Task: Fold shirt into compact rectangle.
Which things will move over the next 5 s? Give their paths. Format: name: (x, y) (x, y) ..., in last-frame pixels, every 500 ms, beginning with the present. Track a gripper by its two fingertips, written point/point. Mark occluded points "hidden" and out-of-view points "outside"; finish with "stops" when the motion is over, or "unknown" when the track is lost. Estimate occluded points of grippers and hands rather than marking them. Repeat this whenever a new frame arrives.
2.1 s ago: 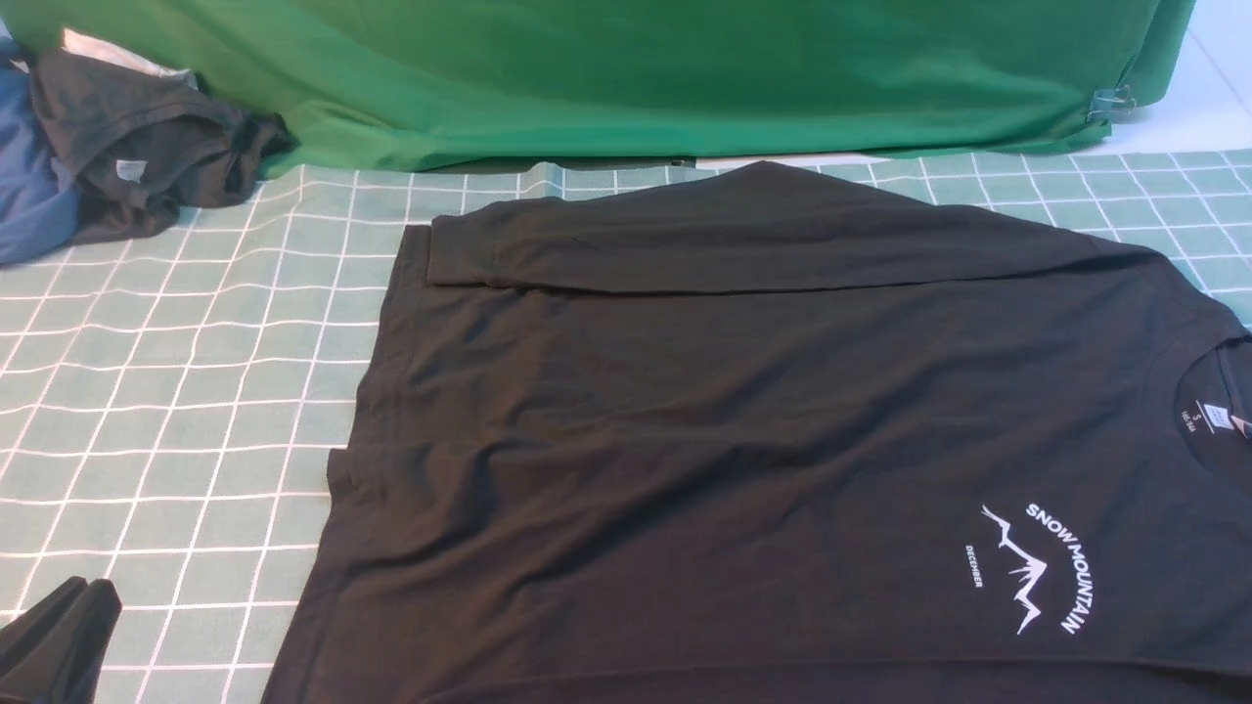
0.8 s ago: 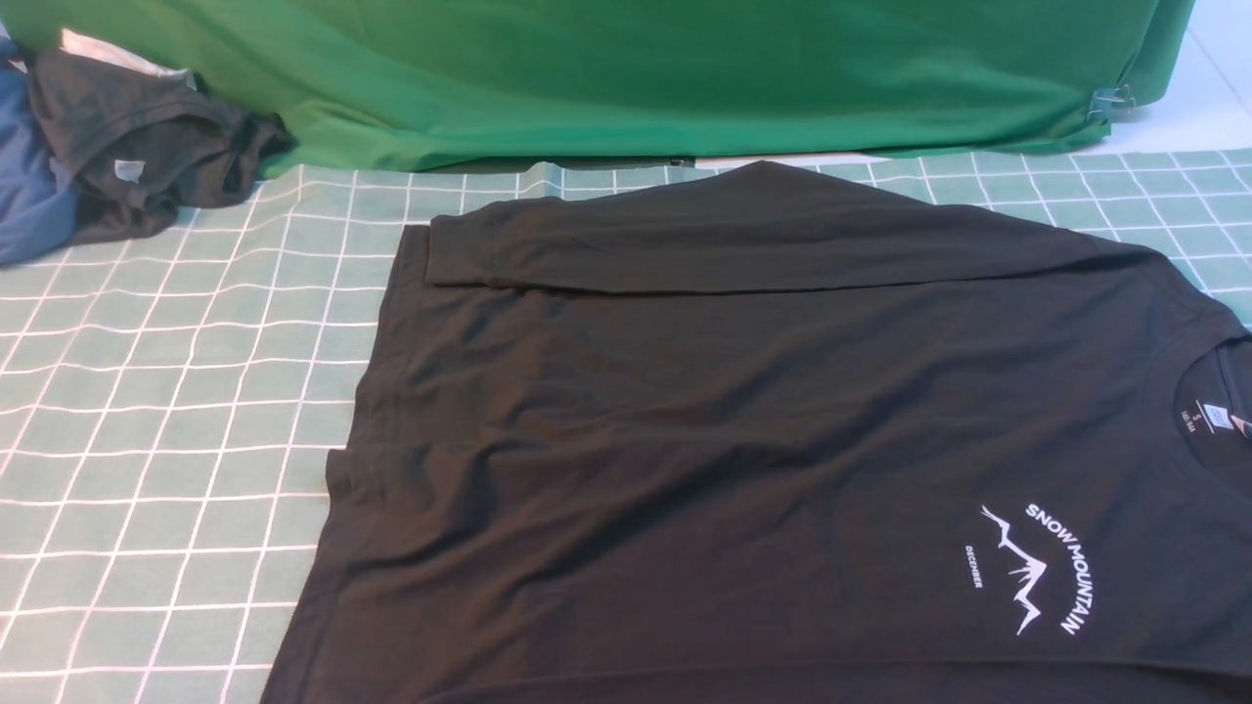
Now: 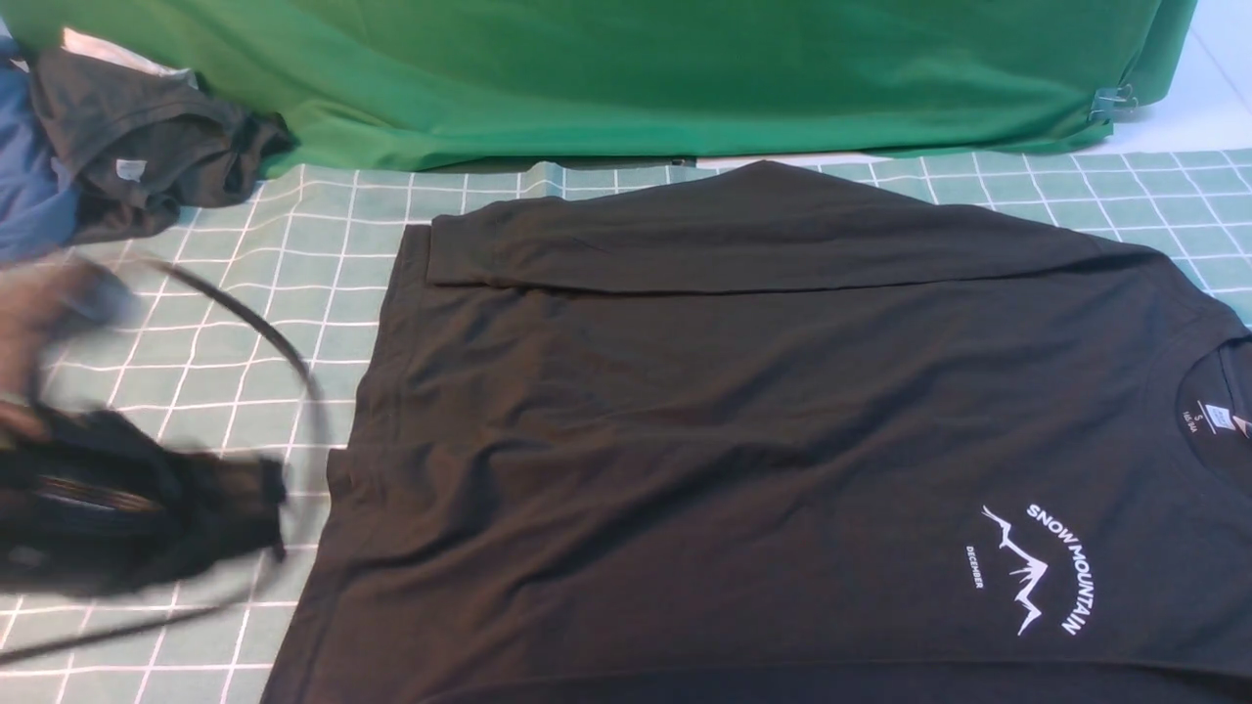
black long-sleeve shirt: (782, 479) (782, 479) (782, 479) (782, 479) (782, 476) (779, 469) (768, 461) (759, 456) stops
robot's left gripper: (264, 530)/(266, 530) outside outside outside (390, 679)/(392, 680) (382, 412)/(385, 412) (337, 350)/(339, 350) (340, 337)/(349, 338) (309, 311)/(385, 314) (384, 211)/(442, 201) (433, 260)/(483, 255)
robot's right gripper: outside (1196, 477)/(1200, 476) (1152, 459)/(1158, 457) (1151, 457)/(1159, 454) (1150, 456)/(1161, 452) (1149, 447)/(1161, 443) stops

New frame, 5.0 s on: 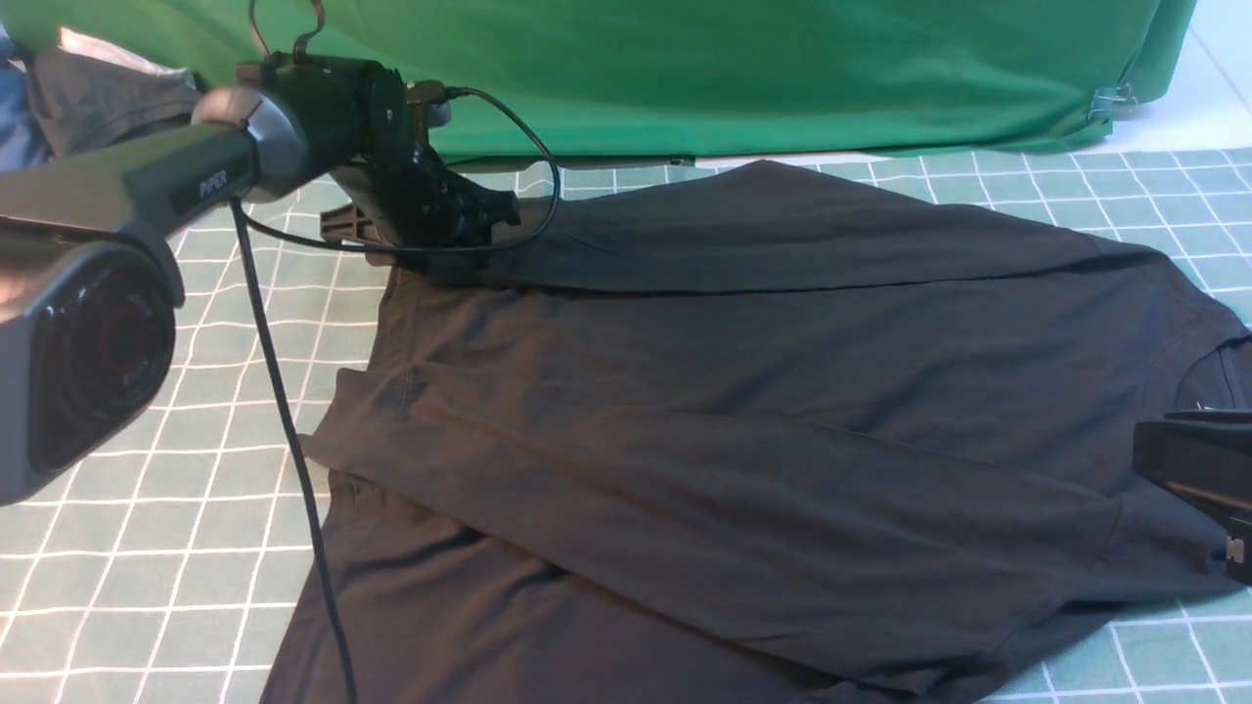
black long-sleeve shirt: (759, 456) (759, 456) (748, 457) (740, 465) (739, 471) (739, 471) (739, 471) (739, 471) (734, 474) (729, 478) (724, 483)
robot's left gripper: (434, 261)/(484, 256) (464, 252)/(466, 252) (422, 181)/(425, 181) (375, 240)/(377, 240) (372, 426)/(376, 426) (334, 459)/(391, 458) outside outside outside outside outside
robot's right gripper: (1146, 449)/(1168, 441) (1150, 447)/(1174, 439) (1186, 430)/(1213, 421) outside outside outside outside outside outside (1027, 671)/(1097, 640) (960, 692)/(1015, 650)

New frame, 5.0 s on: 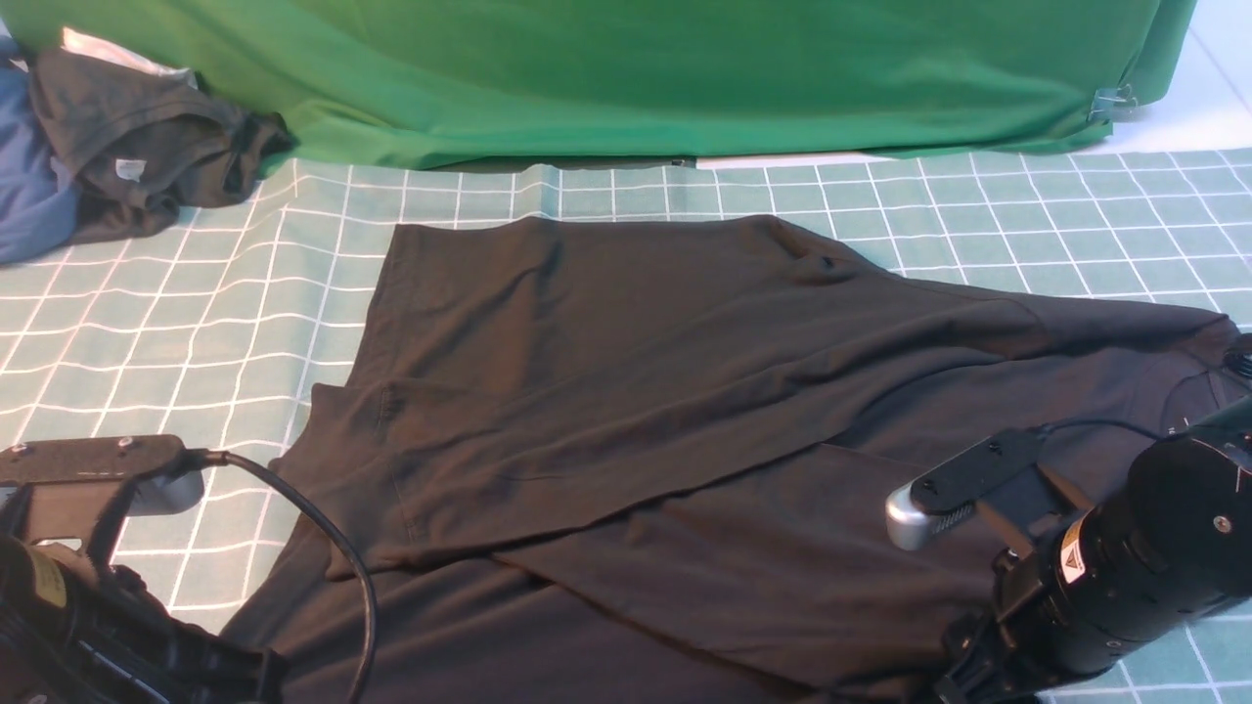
black long-sleeve shirt: (724, 483) (736, 493) (747, 430) (724, 373) (718, 352) (715, 344) (728, 352) (728, 352) (731, 351) (746, 345) (758, 342)
robot's left gripper: outside outside (230, 440)/(232, 440) (309, 210)/(311, 209) (324, 191)/(326, 191) (317, 177)/(324, 175) (268, 186)/(323, 181) (499, 356)/(500, 356) (498, 388)/(498, 388) stops
robot's right gripper: (960, 692)/(1015, 650) (1030, 681)/(1034, 677) (1065, 513)/(1069, 509) (982, 298)/(986, 295) (875, 236)/(879, 234) (832, 204)/(863, 184) (975, 100)/(980, 98) outside (1150, 390)/(1210, 395) (1192, 335)/(1198, 335) (1232, 281)/(1238, 281)

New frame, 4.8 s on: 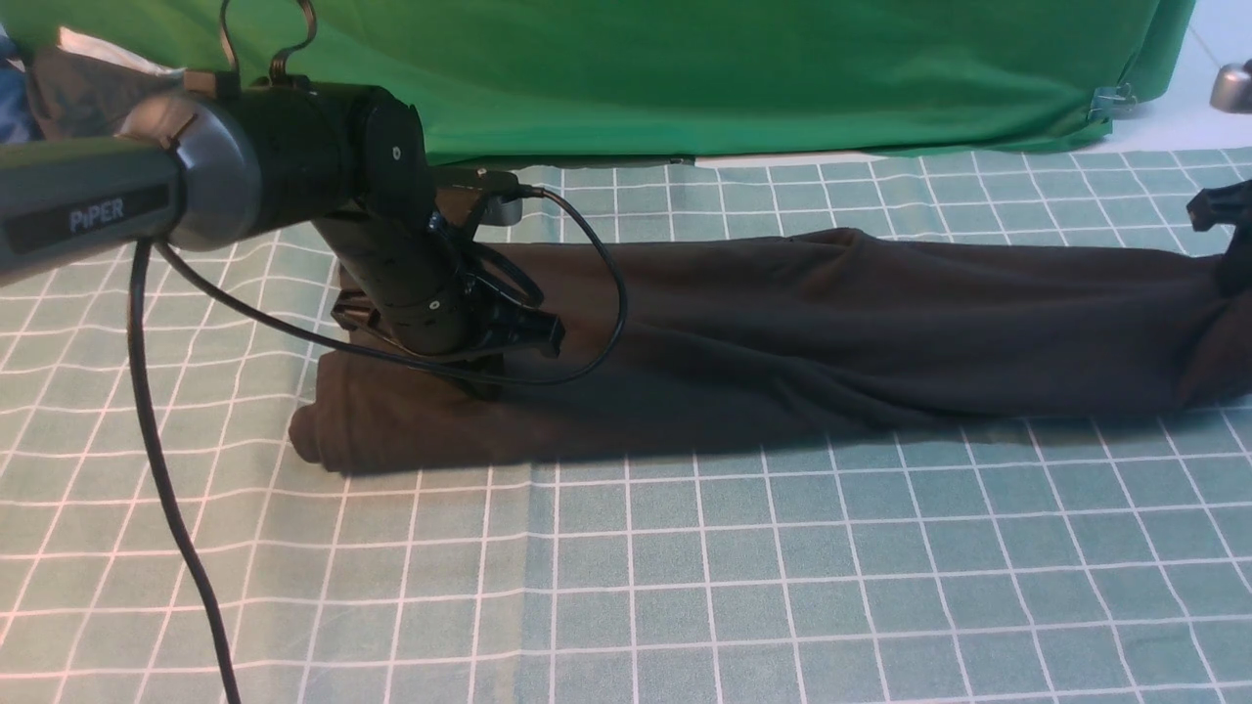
robot's left gripper: (492, 385)/(493, 385) (491, 388)/(492, 388) (488, 395)/(489, 395) (460, 397)/(461, 397) (360, 277)/(361, 277) (347, 291)/(348, 291) (348, 289)/(349, 289) (349, 289)/(350, 289) (351, 297)/(352, 297) (562, 278)/(563, 278) (517, 413)/(518, 413)
robot's right gripper: (1231, 287)/(1237, 287) (1248, 255)/outside outside (1215, 348)/outside (1002, 185)/(1071, 182) (795, 247)/(848, 217) (815, 252)/(827, 245) (815, 187)/(817, 185) (841, 159)/(860, 145) (1056, 166)/(1058, 166) (976, 347)/(978, 347)

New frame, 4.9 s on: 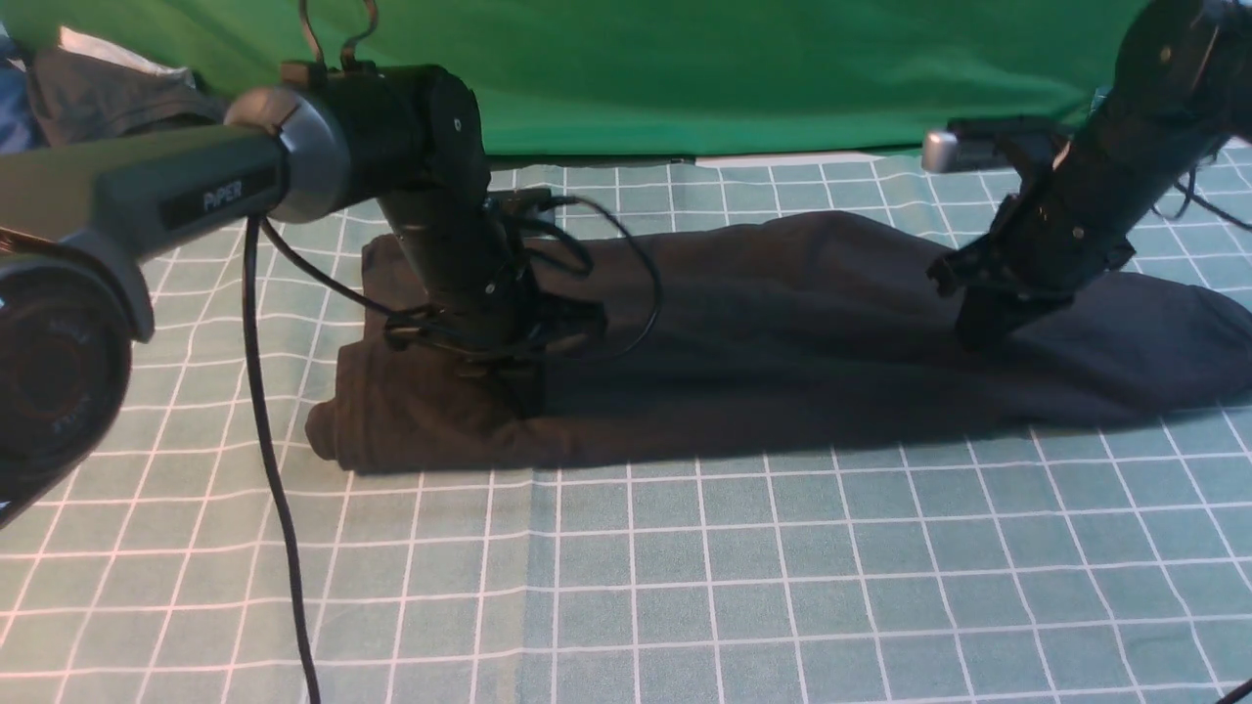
black long-sleeve shirt: (755, 346) (755, 346) (753, 346) (751, 346) (770, 343) (821, 334) (761, 335) (683, 345) (662, 348) stops
robot's left gripper: (535, 406)/(536, 406) (492, 423)/(493, 423) (503, 373)/(504, 373) (475, 224)/(476, 224) (431, 169)/(433, 169) (372, 129)/(373, 129) (207, 193)/(208, 193) (235, 361)/(236, 361) (235, 384)/(236, 384) (258, 363)/(260, 362) (516, 307)/(517, 307)
robot's right gripper: (967, 339)/(969, 339) (1070, 356)/(1074, 356) outside (1191, 366)/outside outside outside (909, 148)/(914, 148) (561, 273)/(566, 272) (443, 363)/(472, 363) (582, 219)/(620, 201) (931, 190)/(934, 189)

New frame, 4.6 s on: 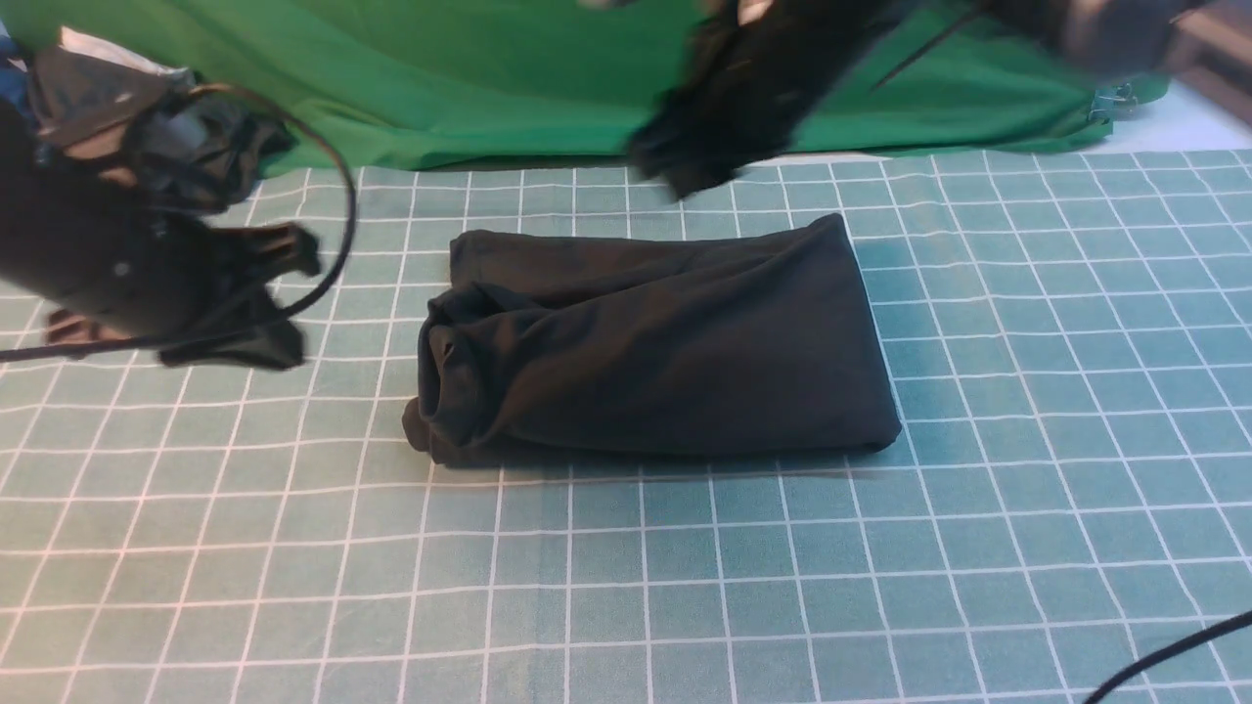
robot's left gripper: (298, 348)/(299, 347) (517, 290)/(518, 290) (437, 314)/(470, 315) (368, 311)/(392, 310) (404, 331)/(429, 328) (436, 362)/(466, 359) (447, 313)/(448, 313) (414, 289)/(415, 289) (391, 333)/(397, 333) (417, 248)/(456, 243) (538, 393)/(539, 393)
robot's right gripper: (683, 182)/(700, 173) (939, 218)/(942, 216) (910, 228)/(913, 227) (901, 230)/(903, 229) (892, 227)/(895, 226) (888, 220)/(891, 219) (886, 215)/(889, 214) (884, 208)/(886, 207) (883, 207)/(886, 206) (886, 237)/(890, 236) (824, 358)/(826, 357)

